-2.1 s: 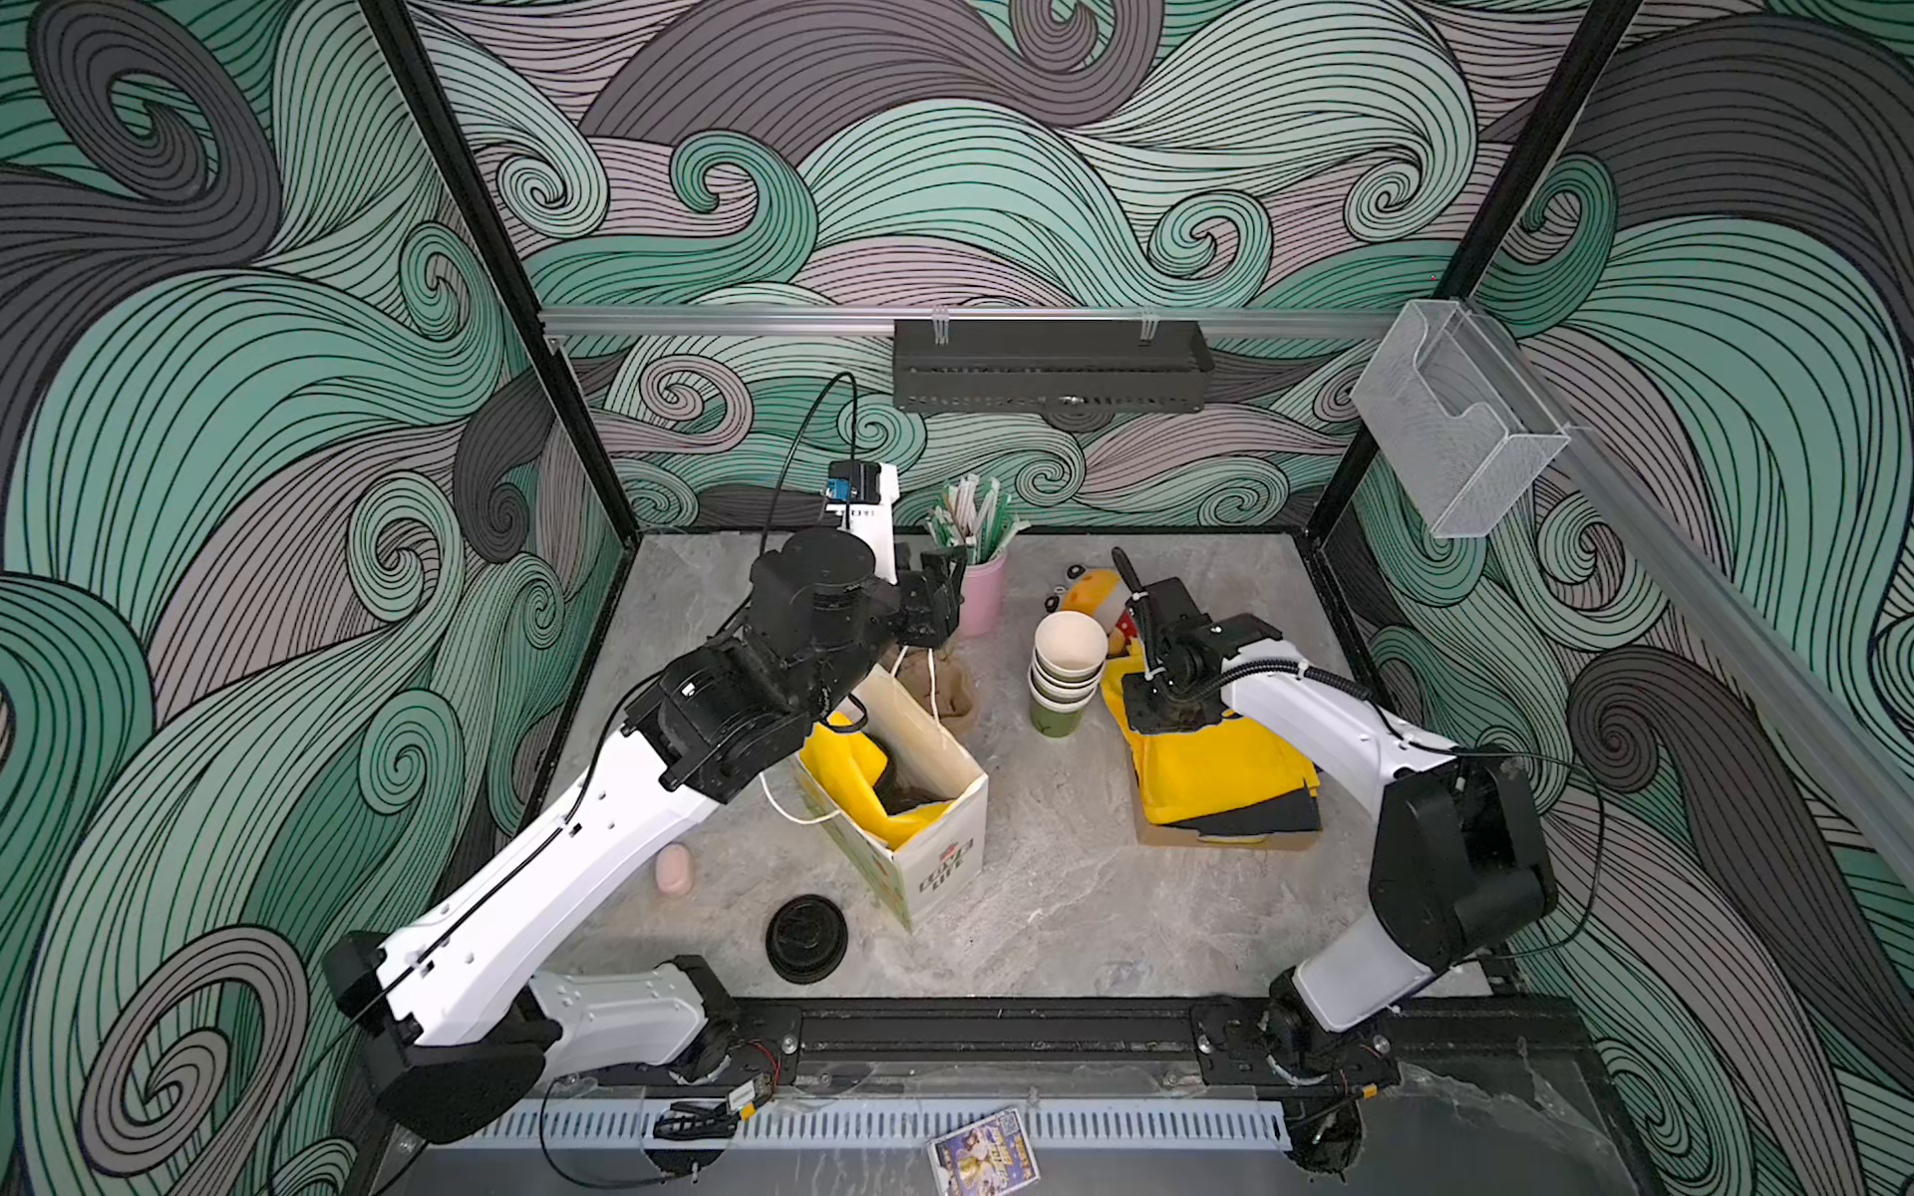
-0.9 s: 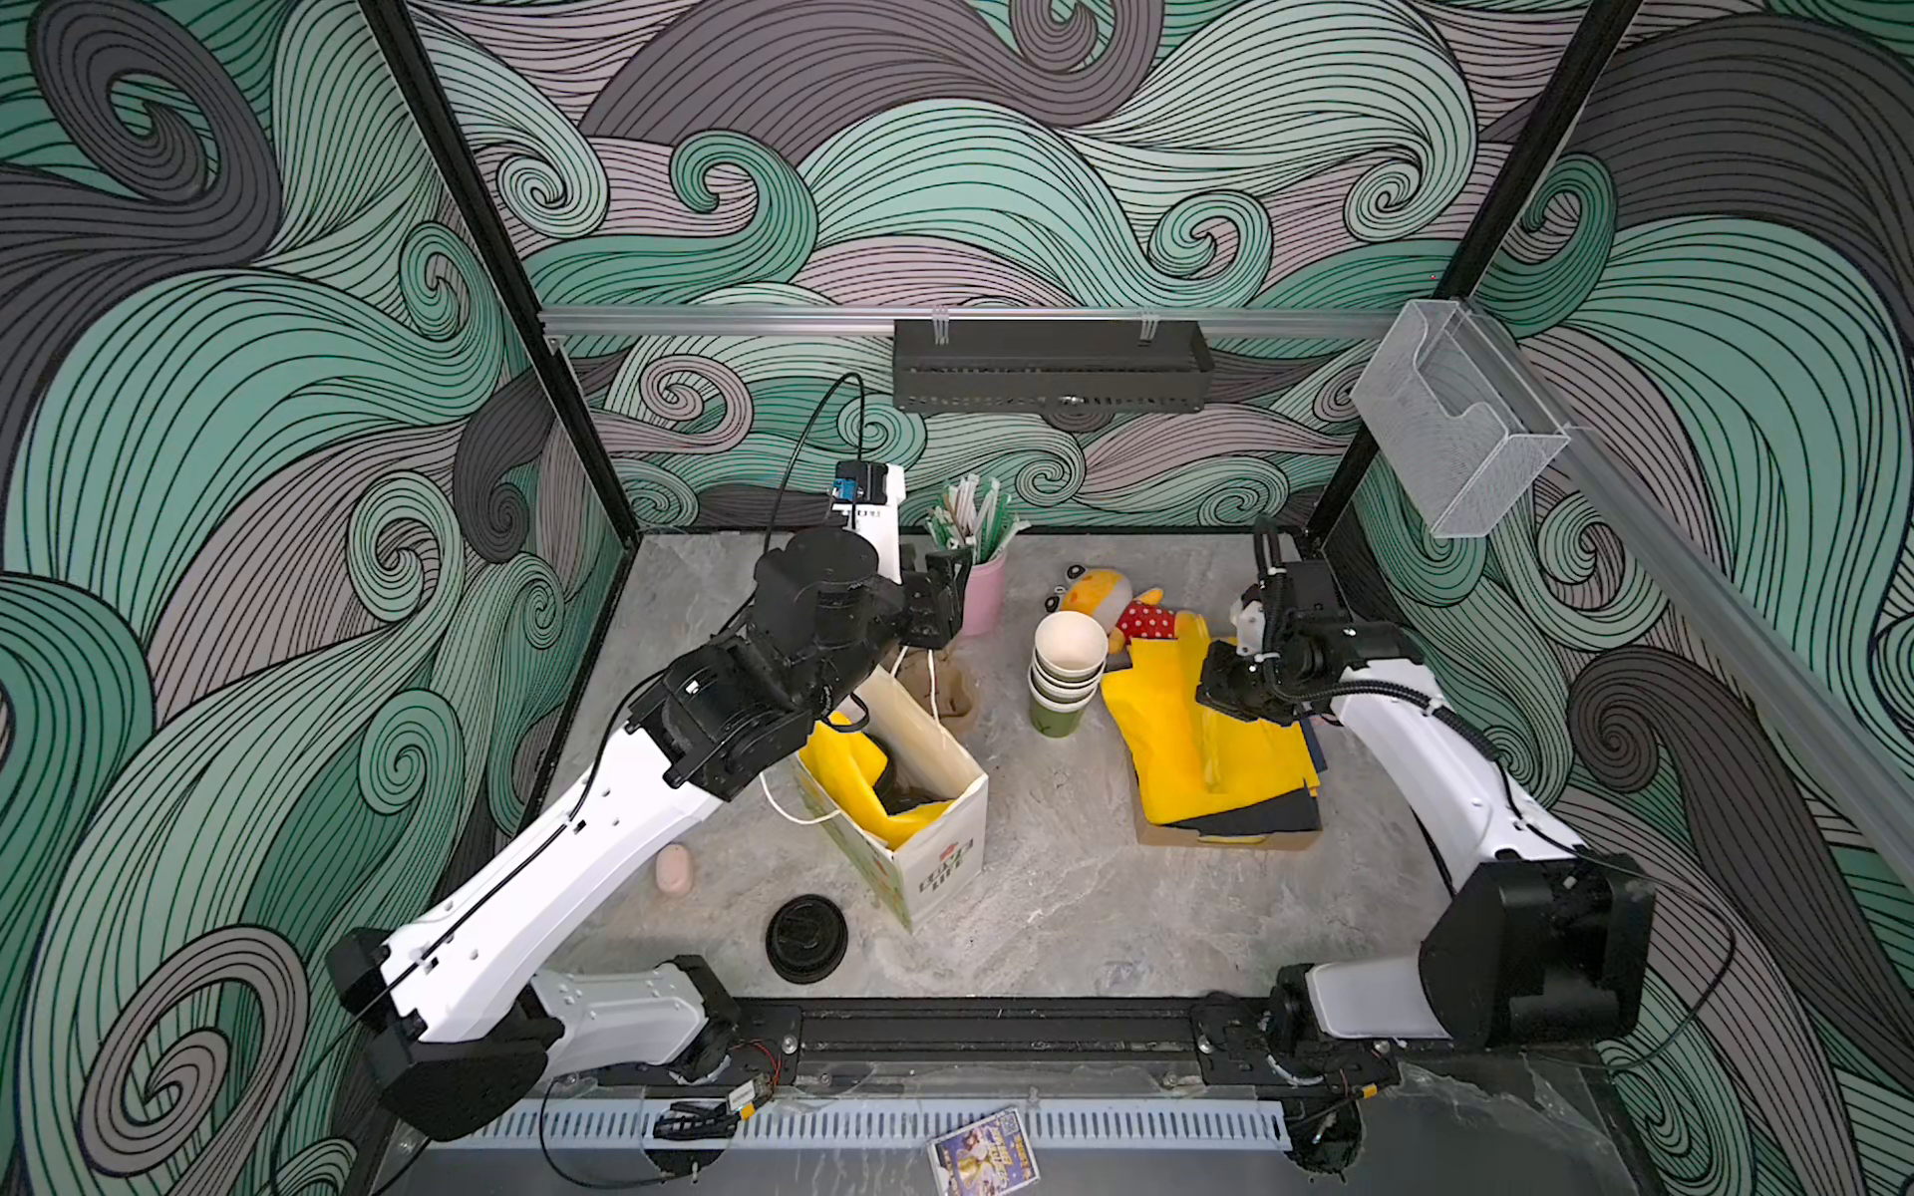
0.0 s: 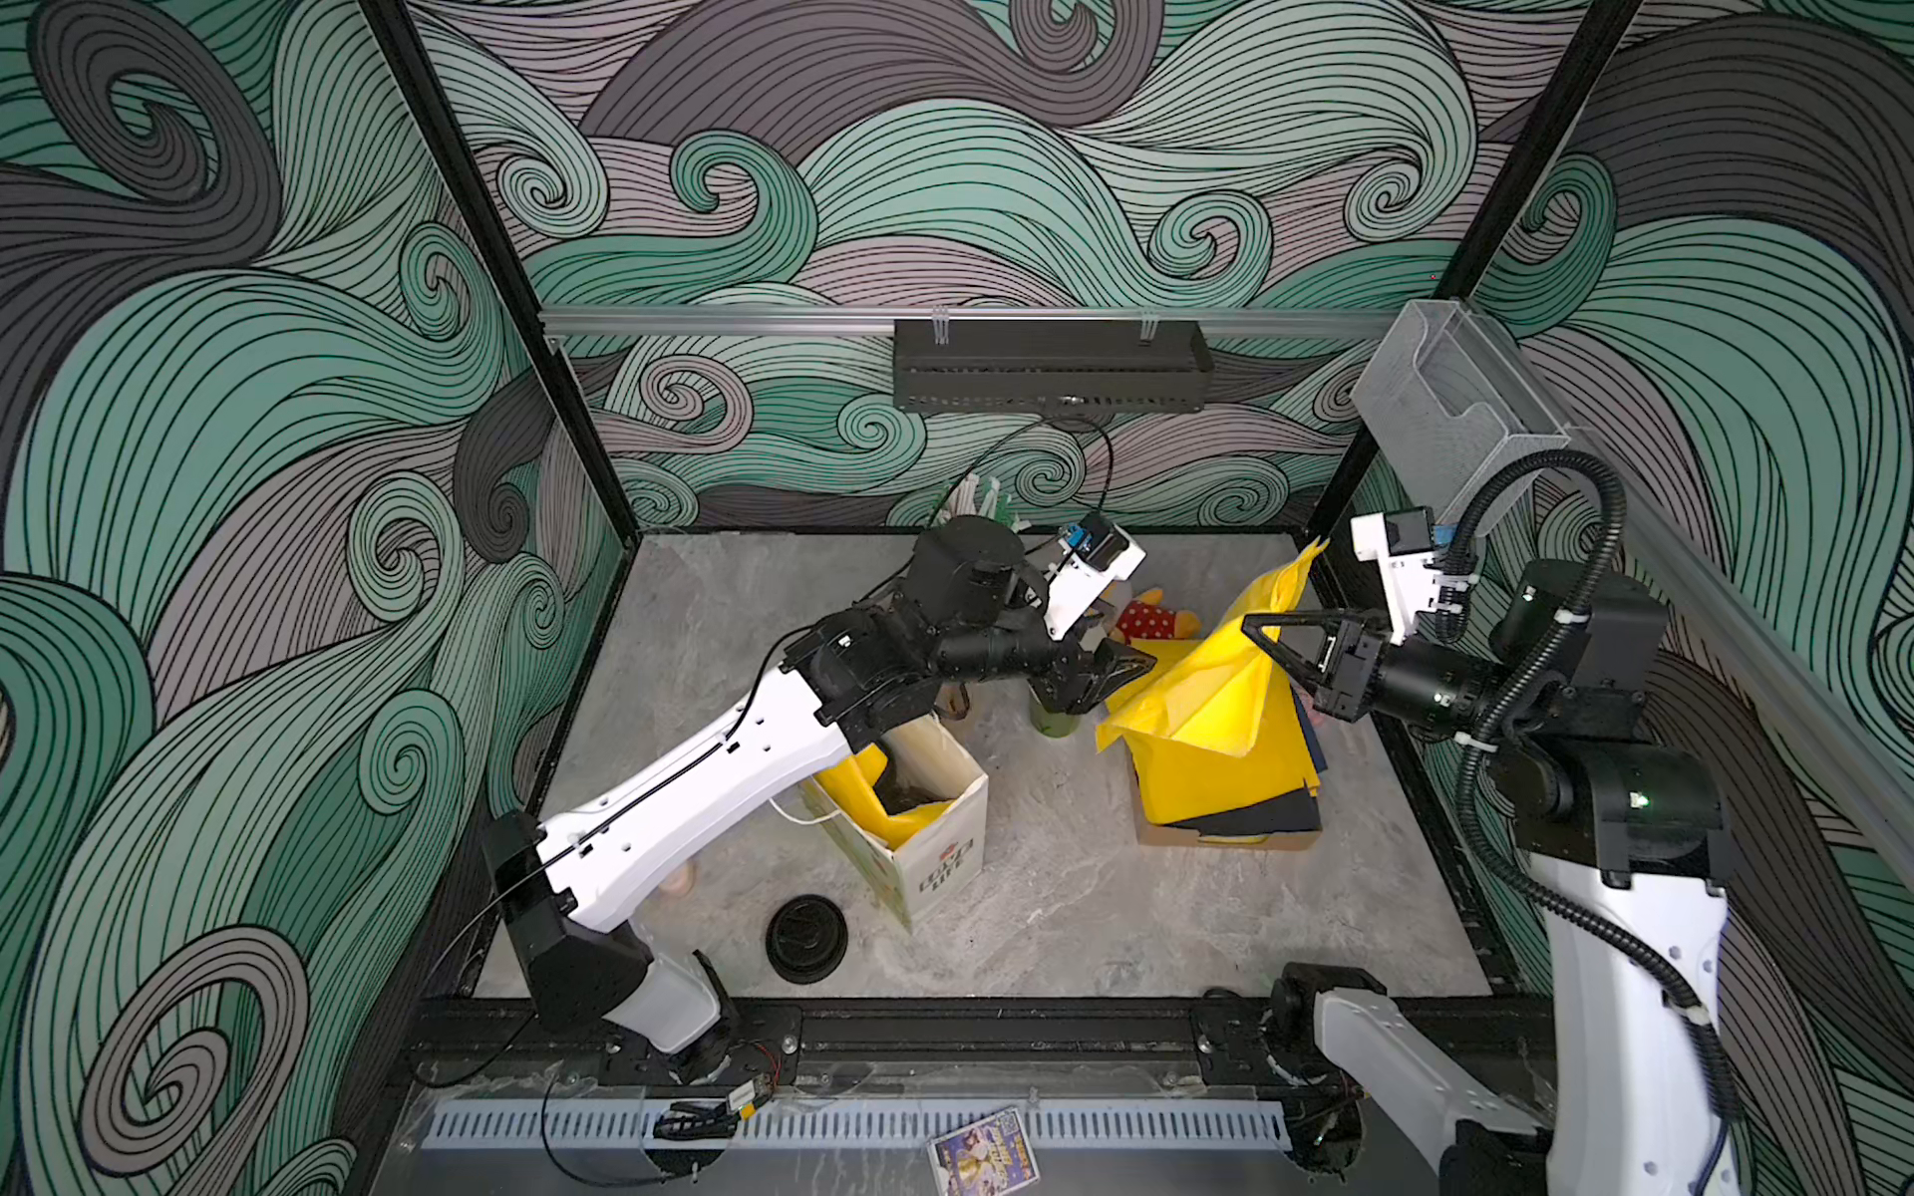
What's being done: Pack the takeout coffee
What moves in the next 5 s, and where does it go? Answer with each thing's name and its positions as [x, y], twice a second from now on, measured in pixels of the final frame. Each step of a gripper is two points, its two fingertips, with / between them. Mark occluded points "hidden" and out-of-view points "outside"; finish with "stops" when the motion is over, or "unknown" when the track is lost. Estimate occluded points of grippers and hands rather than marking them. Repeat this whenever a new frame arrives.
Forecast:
yellow napkin: [1211, 676] [1186, 684] [1144, 688] [1095, 695] [1073, 708] [1071, 728] [1073, 721] [1032, 716] [882, 712] [858, 714] [858, 724]
robot's left gripper: [1110, 610]/[1144, 655] [1133, 631]/[1168, 679] [1152, 692]/[1155, 696] [1087, 660]/[1087, 660] [1093, 688]/[1093, 688] [1100, 695]/[1100, 696] [1098, 687]/[1105, 696] [909, 598]/[966, 630] [695, 723]/[752, 699] [719, 753]/[759, 734] [723, 752]/[758, 737]
robot's right gripper: [1245, 621]/[1245, 621] [1205, 634]/[1206, 633] [1184, 610]/[1184, 609] [1228, 633]/[1252, 596] [1103, 717]/[1118, 645] [1088, 753]/[1098, 697] [1080, 730]/[1083, 718] [1063, 719]/[1064, 717] [875, 718]/[876, 717] [869, 720]/[870, 719] [886, 750]/[888, 749]

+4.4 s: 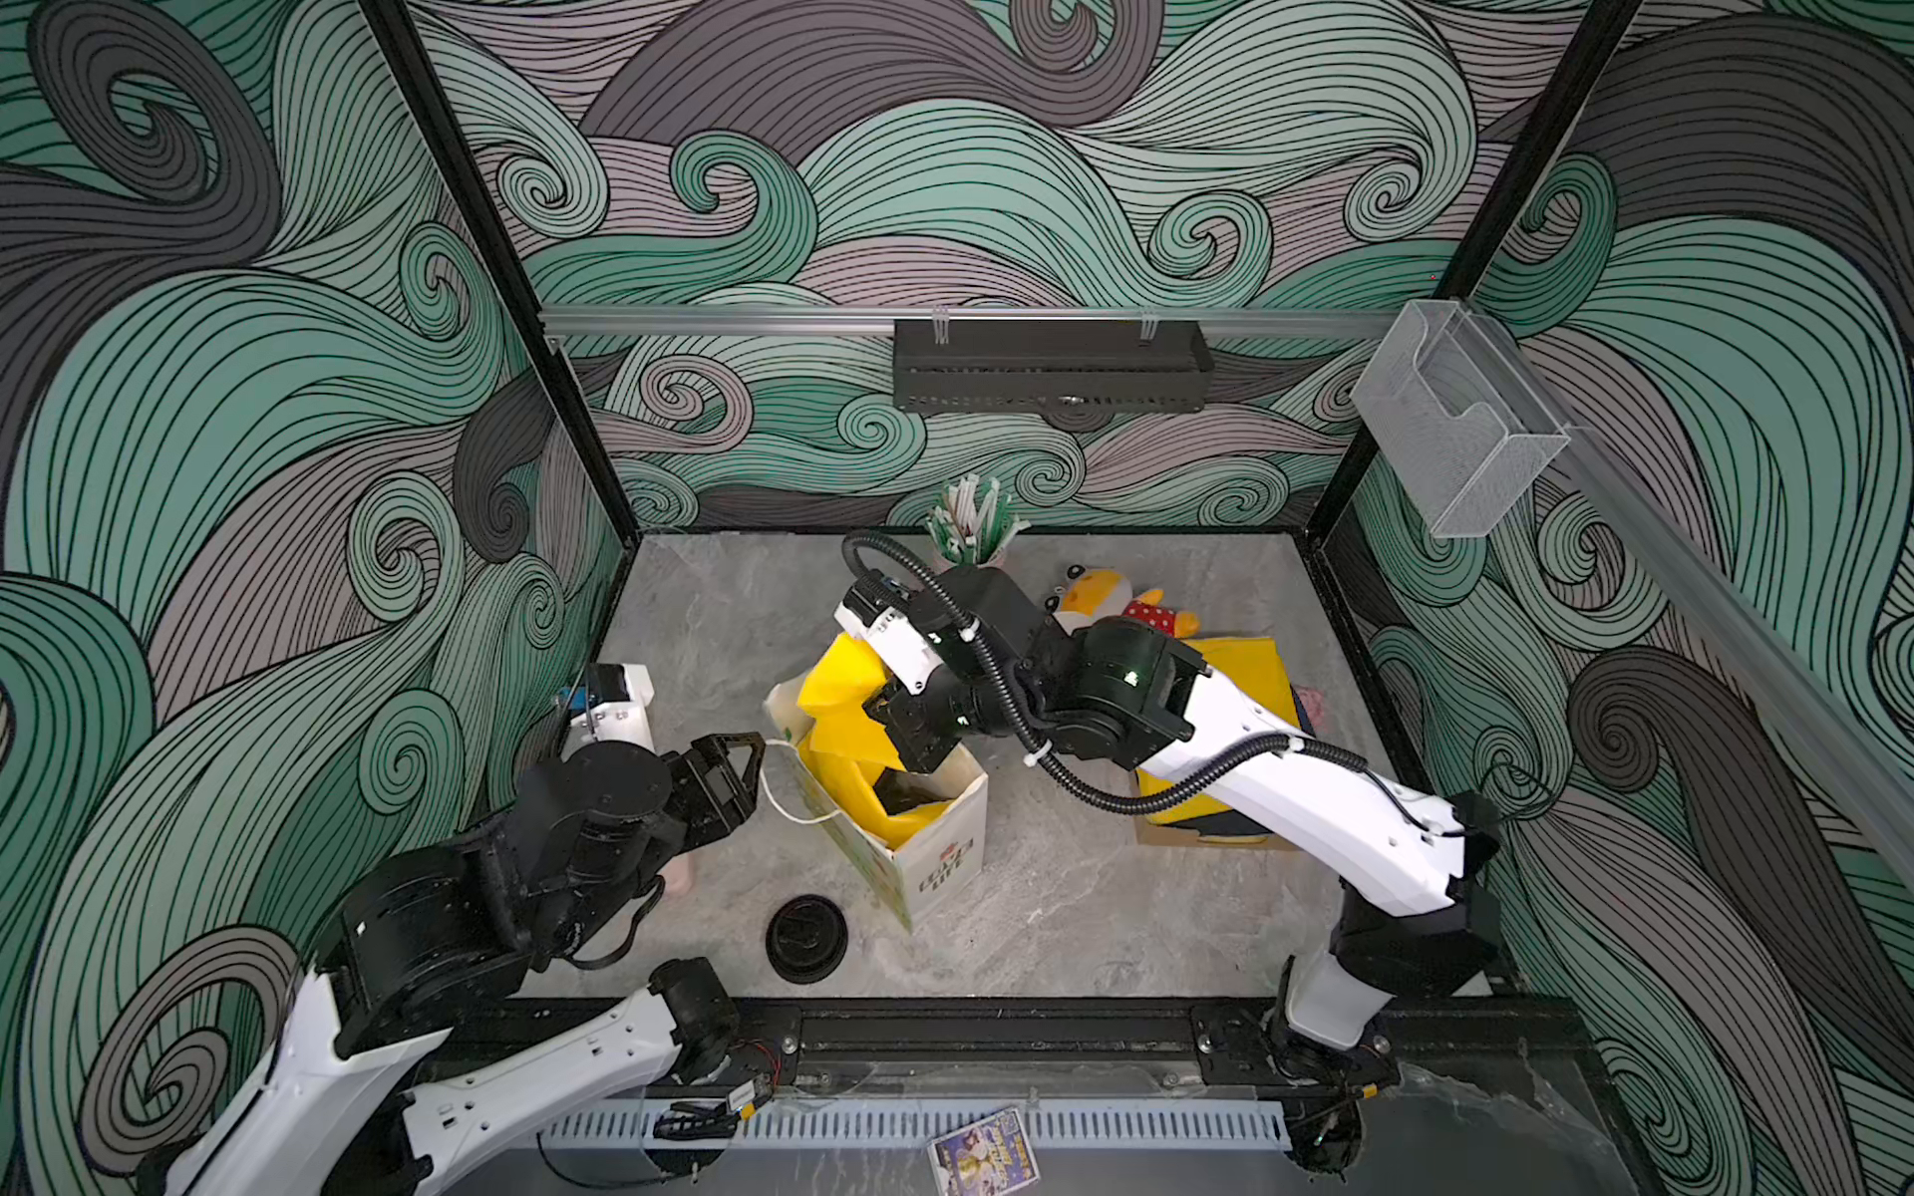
yellow napkin: [858, 712] [858, 722] [858, 732] [860, 742] [864, 749] [869, 756] stops
robot's left gripper: [716, 754]/[760, 734] [723, 752]/[758, 737] [724, 751]/[760, 736] [722, 750]/[757, 734] [711, 743]/[747, 725] [680, 722]/[721, 702] [665, 624]/[726, 598] [613, 609]/[675, 577] [631, 713]/[696, 690] [663, 705]/[724, 687] [671, 690]/[740, 674]
robot's right gripper: [867, 710]/[869, 709] [885, 752]/[886, 751] [886, 705]/[887, 703] [873, 757]/[874, 756] [896, 768]/[898, 766] [882, 786]/[907, 760] [903, 727]/[943, 681] [1218, 691]/[1278, 692] [1228, 749]/[1286, 760] [1189, 698]/[1241, 699] [1193, 684]/[1259, 688]

